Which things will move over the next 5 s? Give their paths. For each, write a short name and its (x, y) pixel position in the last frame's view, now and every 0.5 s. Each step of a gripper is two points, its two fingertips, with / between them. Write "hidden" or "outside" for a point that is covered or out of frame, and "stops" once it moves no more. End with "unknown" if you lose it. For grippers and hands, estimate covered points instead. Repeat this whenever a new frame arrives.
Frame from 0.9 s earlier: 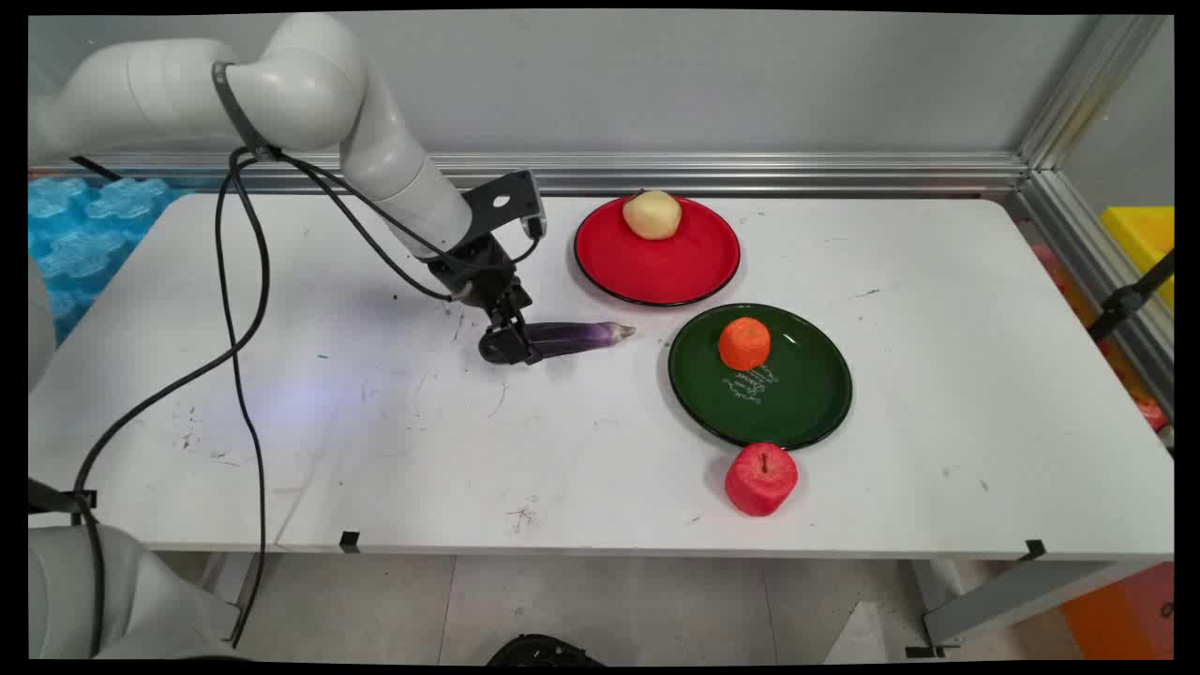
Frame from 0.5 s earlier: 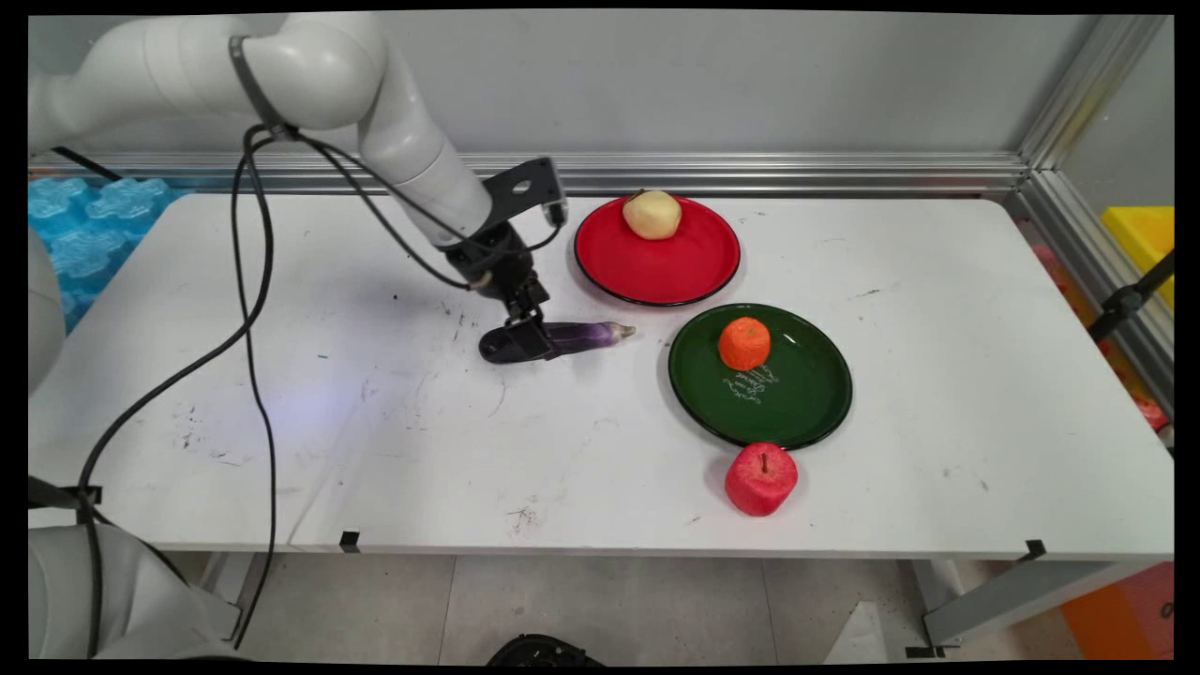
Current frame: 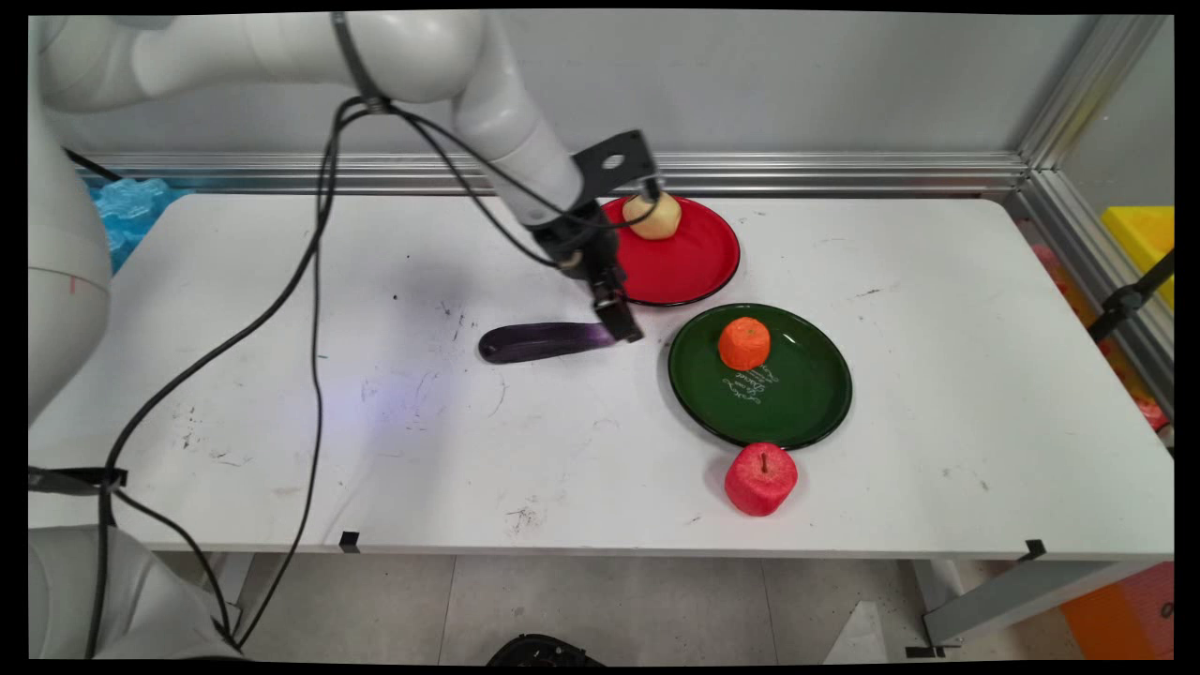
orange fruit: (744, 343) (744, 343) (744, 343) (744, 343) (749, 347) (747, 339) (715, 335) (646, 349) (585, 360) (567, 362) (566, 376)
robot gripper: (636, 337)/(621, 306) (702, 337)/(687, 305) (739, 354)/(724, 321) (750, 361)/(736, 325) (756, 362)/(744, 330) (753, 352)/(742, 323) (720, 349)/(710, 320) (651, 364)/(643, 332) (588, 377)/(583, 344) (568, 379)/(566, 347) (566, 392)/(566, 358)

